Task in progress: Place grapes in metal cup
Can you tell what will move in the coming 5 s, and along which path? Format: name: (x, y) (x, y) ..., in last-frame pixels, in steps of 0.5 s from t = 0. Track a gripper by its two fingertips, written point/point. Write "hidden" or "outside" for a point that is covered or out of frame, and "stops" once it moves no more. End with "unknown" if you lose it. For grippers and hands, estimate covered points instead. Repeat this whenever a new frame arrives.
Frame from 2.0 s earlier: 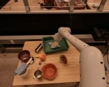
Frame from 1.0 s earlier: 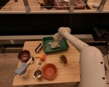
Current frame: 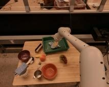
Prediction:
robot's right gripper: (53, 46)/(51, 37) (54, 46)/(52, 36) (55, 46)/(52, 36) (59, 49)/(56, 40) (61, 52)/(58, 42) (61, 53)/(59, 43) (64, 57)/(63, 46) (65, 62)/(66, 52) (65, 64)/(66, 53) (65, 65)/(66, 54) (64, 63)/(65, 57)

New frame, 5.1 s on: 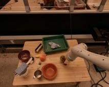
dark red grapes: (64, 61) (64, 57) (64, 54) (63, 52) (58, 54) (53, 55) (48, 57) (44, 62) (41, 67) (39, 72) (38, 74)
light green cup: (63, 59) (62, 58) (62, 58) (62, 57) (63, 57) (64, 56) (65, 56) (70, 58) (72, 60) (75, 63) (77, 67)
robot's right gripper: (64, 62)/(65, 57) (65, 60)/(65, 59) (65, 57)/(65, 56) (64, 48)/(64, 47) (57, 47)/(57, 46) (49, 53)/(48, 52) (49, 54)/(48, 53) (44, 59)/(44, 58) (42, 64)/(41, 63) (38, 69)/(37, 69) (38, 72)/(37, 71)

